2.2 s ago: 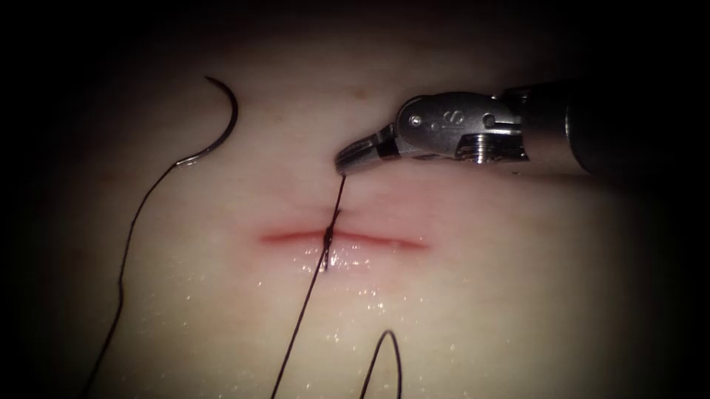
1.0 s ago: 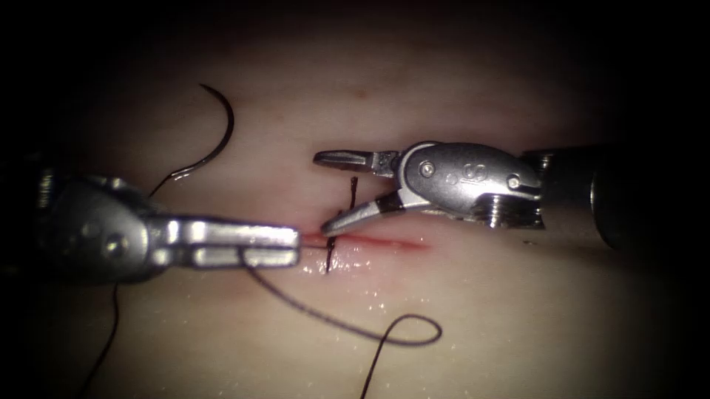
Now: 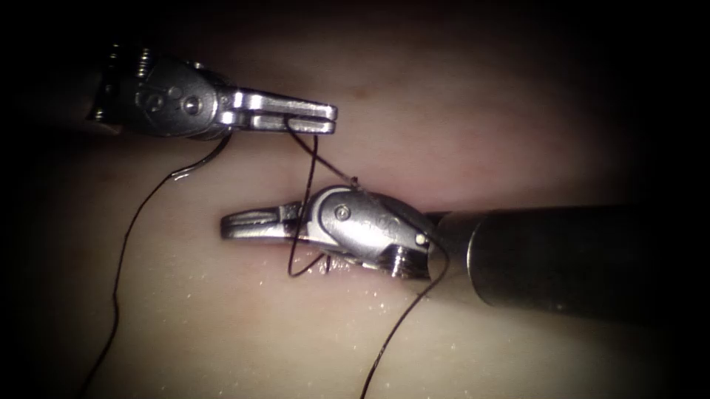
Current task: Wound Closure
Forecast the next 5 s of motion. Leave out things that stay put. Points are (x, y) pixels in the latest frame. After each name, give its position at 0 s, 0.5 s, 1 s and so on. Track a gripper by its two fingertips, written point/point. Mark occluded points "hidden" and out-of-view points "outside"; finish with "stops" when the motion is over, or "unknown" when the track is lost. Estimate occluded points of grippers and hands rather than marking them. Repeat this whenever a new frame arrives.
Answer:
black suture thread: (311, 238) (307, 243) (308, 261) (310, 282) (313, 304) (315, 309) (319, 301) (321, 297) (314, 302) (312, 301) (316, 281)
left gripper: (336, 112)/(334, 127) (319, 125)/(317, 138) (316, 158)/(315, 170) (317, 196)/(316, 208) (317, 234)/(317, 246) (326, 241)/(326, 252) (337, 235)/(337, 246) (343, 242)/(343, 254) (338, 245)/(338, 258) (326, 244)/(325, 257) (320, 207)/(320, 218)
right gripper: (222, 221)/(223, 233) (225, 223)/(224, 236) (249, 206)/(247, 218) (279, 183)/(275, 194) (308, 161)/(304, 171) (329, 164)/(300, 181) (360, 169)/(308, 189) (371, 174)/(325, 184) (360, 182)/(327, 188) (351, 176)/(344, 182) (341, 177)/(334, 183)

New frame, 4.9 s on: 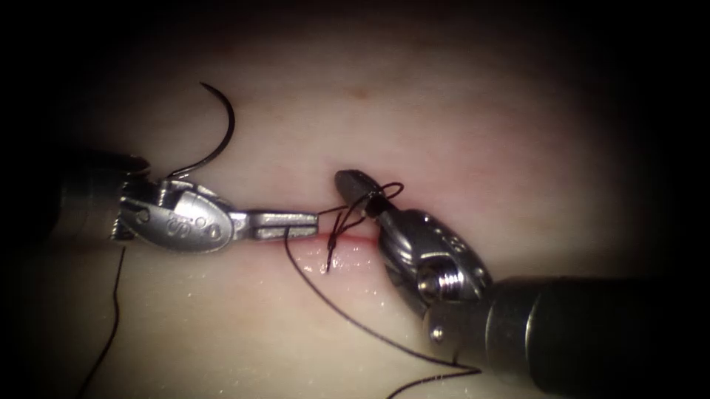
black suture thread: (315, 290) (319, 244) (326, 212) (334, 204) (333, 200) (336, 199) (334, 204) (331, 212) (331, 215) (335, 212) (336, 211)
short black suture end piece: (355, 202) (344, 229) (334, 249) (325, 257) (321, 262) (339, 255) (352, 259) (356, 263) stops
left gripper: (318, 219)/(318, 231) (325, 156)/(325, 168) (338, 93)/(338, 105) (358, 39)/(358, 49) (367, 12)/(368, 23) (384, 5)/(385, 15) (393, 20)/(394, 30) (369, 15)/(371, 25) (356, 0)/(359, 6) (363, 0)/(365, 2) (366, 0)/(369, 0)
right gripper: (343, 171)/(336, 176) (334, 205)/(327, 211) (324, 234)/(317, 241) (314, 255)/(306, 263) (310, 266)/(303, 274) (309, 296)/(299, 304) (307, 309)/(297, 318) (388, 283)/(349, 316) (410, 225)/(361, 268) (361, 186)/(317, 229) (332, 169)/(291, 211)

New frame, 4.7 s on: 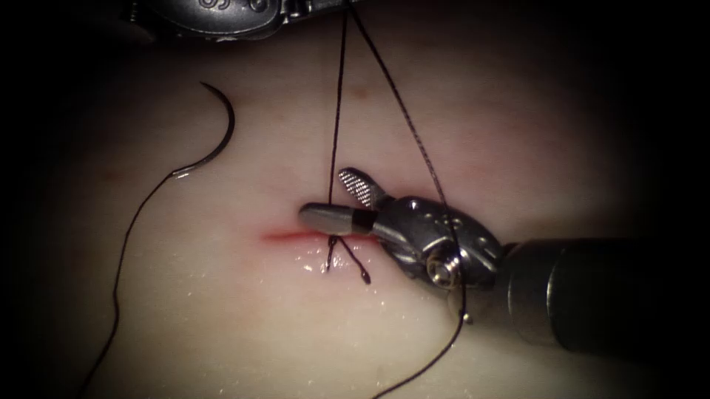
black suture thread: (336, 211) (336, 211) (336, 211) (336, 211) (404, 211) (491, 227) (535, 244) (555, 253) (567, 262) (572, 271) (574, 280)
left gripper: (365, 0)/(367, 0) (367, 0)/(369, 0) (368, 0)/(371, 0) (377, 0)/(380, 3) (382, 0)/(385, 4) (440, 15)/(443, 23) (495, 28)/(505, 73) (480, 47)/(496, 132) (397, 87)/(413, 185) (375, 185)/(377, 268) (388, 246)/(374, 304)
right gripper: (342, 171)/(300, 213) (325, 167)/(285, 209) (308, 158)/(267, 202) (282, 161)/(262, 183) (333, 156)/(316, 172) (498, 141)/(465, 172) (604, 122)/(567, 157) (603, 99)/(565, 143) (542, 74)/(497, 142) (491, 108)/(452, 183) (473, 139)/(440, 212)

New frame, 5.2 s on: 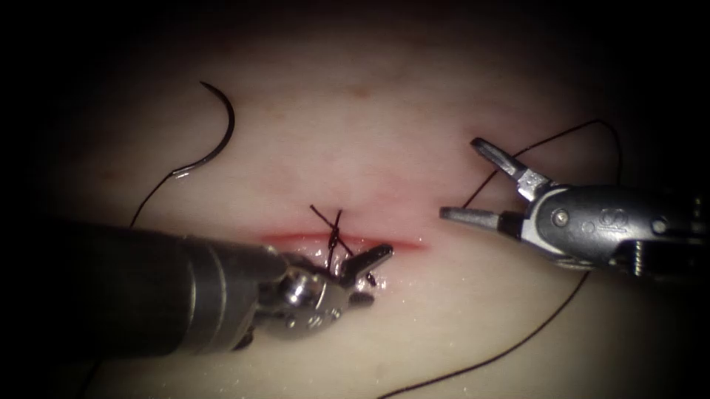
black suture thread: (576, 284) (572, 293) (569, 303) (568, 305) (568, 305) (566, 310) (566, 310) (569, 307) (571, 303) stops
short black suture end piece: (363, 269) (352, 264) (341, 259) (331, 261) (322, 268) (321, 263) (327, 272) (289, 285) (251, 298) (237, 292) (237, 285)
left gripper: (392, 250)/(373, 300) (373, 250)/(363, 281) (355, 249)/(354, 262) (344, 257)/(343, 265) (337, 268)/(335, 277) (336, 259)/(335, 269) (344, 269)/(343, 278) (297, 268)/(302, 307) (251, 267)/(261, 335) (191, 276)/(205, 364) (220, 105)/(236, 216)
right gripper: (473, 141)/(440, 213) (435, 164)/(414, 234) (398, 187)/(387, 255) (340, 197)/(340, 261) (293, 202)/(300, 264) (266, 208)/(276, 260) (268, 229)/(270, 243) (360, 201)/(354, 239) (452, 173)/(439, 236) (488, 161)/(474, 234) (483, 133)/(467, 214)

